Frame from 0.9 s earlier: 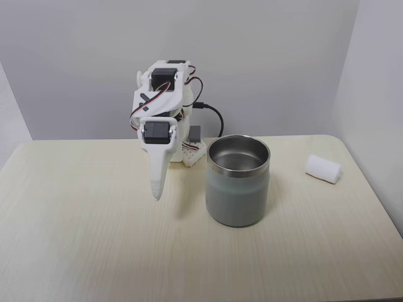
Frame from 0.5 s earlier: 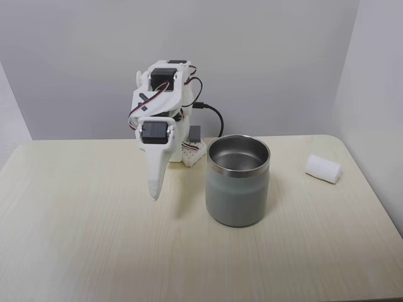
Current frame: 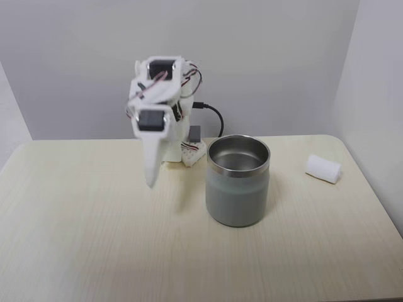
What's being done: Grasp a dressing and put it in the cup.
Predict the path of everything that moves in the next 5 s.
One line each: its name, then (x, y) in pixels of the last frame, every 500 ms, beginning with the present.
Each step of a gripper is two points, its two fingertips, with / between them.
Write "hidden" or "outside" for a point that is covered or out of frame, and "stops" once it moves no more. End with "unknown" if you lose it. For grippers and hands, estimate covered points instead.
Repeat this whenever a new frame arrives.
white rolled gauze dressing: (323, 169) (323, 169) (323, 169) (323, 169) (323, 169) (323, 169) (322, 170) (326, 161) (331, 121) (317, 73) (276, 83)
white robot gripper: (152, 186)/(151, 187) (175, 140)/(176, 140) (198, 94)/(201, 93) (240, 106)/(251, 100) (281, 118)/(300, 107) (306, 151)/(322, 140) (312, 175)/(324, 161) (319, 171)/(330, 157) (324, 132)/(336, 117) (310, 84)/(326, 70) (268, 90)/(289, 82)

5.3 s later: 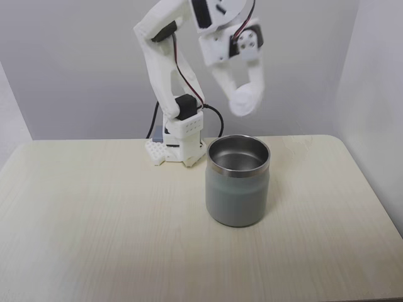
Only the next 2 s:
white rolled gauze dressing: (244, 100) (231, 120) (228, 130) hidden hidden
white robot gripper: (236, 104)/(258, 101) (222, 123)/(244, 121) (223, 135)/(250, 133) (228, 138)/(262, 135) (227, 135)/(261, 132)

